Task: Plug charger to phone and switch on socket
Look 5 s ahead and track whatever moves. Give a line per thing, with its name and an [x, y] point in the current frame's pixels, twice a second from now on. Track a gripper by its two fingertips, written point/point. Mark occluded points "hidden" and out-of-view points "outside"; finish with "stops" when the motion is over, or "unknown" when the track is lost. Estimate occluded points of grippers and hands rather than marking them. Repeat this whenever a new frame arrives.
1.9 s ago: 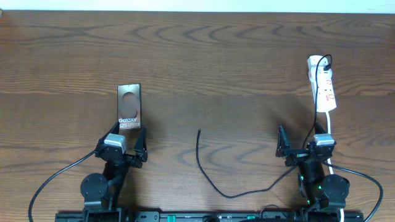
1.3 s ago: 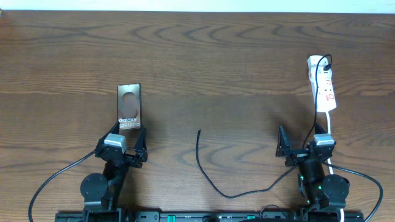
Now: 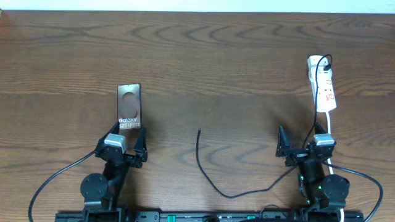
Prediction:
robot's left gripper: [122, 125]/[145, 130] [122, 125]/[145, 130] [122, 125]/[145, 130] [122, 125]/[145, 130] [117, 124]/[149, 131] [106, 120]/[140, 124] [96, 85]/[132, 84] [106, 78]/[137, 75] [109, 85]/[140, 82] [114, 94]/[142, 91] [113, 95]/[141, 93]

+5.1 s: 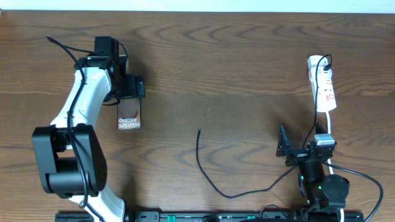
robot's left gripper: [113, 95]/[141, 93] [114, 98]/[142, 95] [115, 102]/[142, 99] [115, 104]/[143, 102] [117, 105]/[143, 103] [117, 109]/[144, 106] stops

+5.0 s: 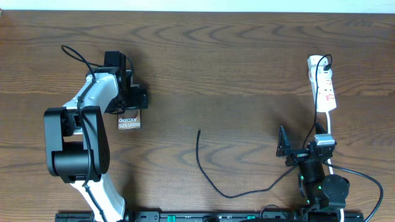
Galaxy S25 Ultra phone: [130, 107] [130, 107] [128, 107] [128, 107] [128, 107] [128, 107] [128, 107] [127, 100] [125, 93] [135, 79] [140, 72]
robot's left gripper: [117, 108]/[143, 106] [118, 108]/[141, 106] [119, 108]/[140, 106] [120, 108]/[140, 106] [120, 108]/[139, 106] [120, 108]/[139, 106] [120, 108]/[139, 106] [120, 109]/[139, 107] [117, 92]/[137, 89] [131, 85]/[146, 73] [139, 79]/[139, 57]

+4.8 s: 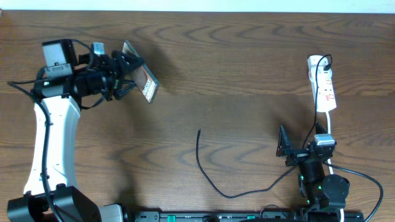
Galaxy S25 Ultra phone: [141, 72] [138, 72] [136, 73] [133, 73] [129, 83] [126, 89] [130, 93] [136, 96] [145, 96] [150, 96] [152, 97]
robot's left gripper: [137, 78]/[142, 60] [143, 80]/[139, 55] [145, 81]/[139, 55] [139, 83]/[134, 59] [130, 94]/[128, 71] [126, 99]/[125, 76] [129, 103]/[129, 81] [134, 105]/[134, 83] [143, 106]/[143, 84] [148, 106]/[148, 84] [151, 106]/[152, 84]
robot's right gripper: [282, 127]/[315, 124] [282, 127]/[315, 124] [282, 127]/[315, 124] [282, 127]/[315, 124] [277, 126]/[311, 119] [263, 81]/[287, 67] [234, 52]/[236, 47] [179, 78]/[185, 81] [161, 90]/[169, 89] [156, 96]/[164, 95] [153, 99]/[161, 98]

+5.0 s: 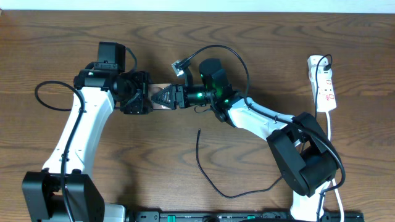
Galaxy S25 Ultra phone: [152, 97] [154, 97] [155, 97] [155, 97] [155, 97] [155, 97] [155, 97] [155, 97] [155, 97] [161, 94] [176, 84]
robot's left gripper: [151, 106]/[152, 84] [151, 106]/[152, 84] [152, 107]/[154, 85] [152, 107]/[154, 85] [152, 107]/[154, 85] [152, 107]/[154, 85] [152, 107]/[154, 85] [152, 107]/[154, 85] [152, 108]/[154, 84] [155, 110]/[160, 83] [162, 100]/[173, 75]
robot's right gripper: [153, 99]/[161, 98] [154, 98]/[161, 97] [154, 97]/[161, 97] [155, 97]/[160, 97] [156, 97]/[160, 97] [156, 97]/[159, 97] [157, 97]/[158, 97] [157, 97]/[158, 97] [157, 97]/[158, 97] [161, 97]/[161, 97] [181, 82]/[182, 82]

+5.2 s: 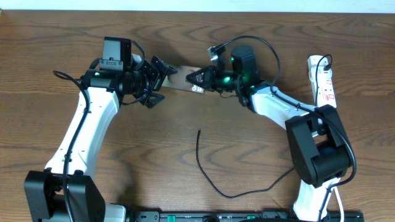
Galaxy S25 Ultra phone: [183, 78] [191, 62] [190, 56] [190, 52] [189, 49] [186, 47] [181, 47] [175, 49] [169, 50] [164, 51] [163, 50]
robot's left gripper: [165, 93]/[177, 70] [166, 78]/[179, 57] [166, 74]/[179, 54] [166, 65]/[179, 47] [169, 61]/[176, 42] [170, 53]/[174, 32] [158, 48]/[160, 27] [159, 48]/[161, 27] [160, 44]/[161, 31] [160, 42]/[161, 36] [160, 42]/[161, 38]
robot's right gripper: [188, 77]/[188, 77] [196, 63]/[196, 63] [195, 56]/[195, 56] [196, 51]/[196, 52] [196, 50]/[196, 51] [192, 47]/[192, 47] [189, 48]/[189, 48] [176, 53]/[176, 54] [170, 54]/[170, 54] stops

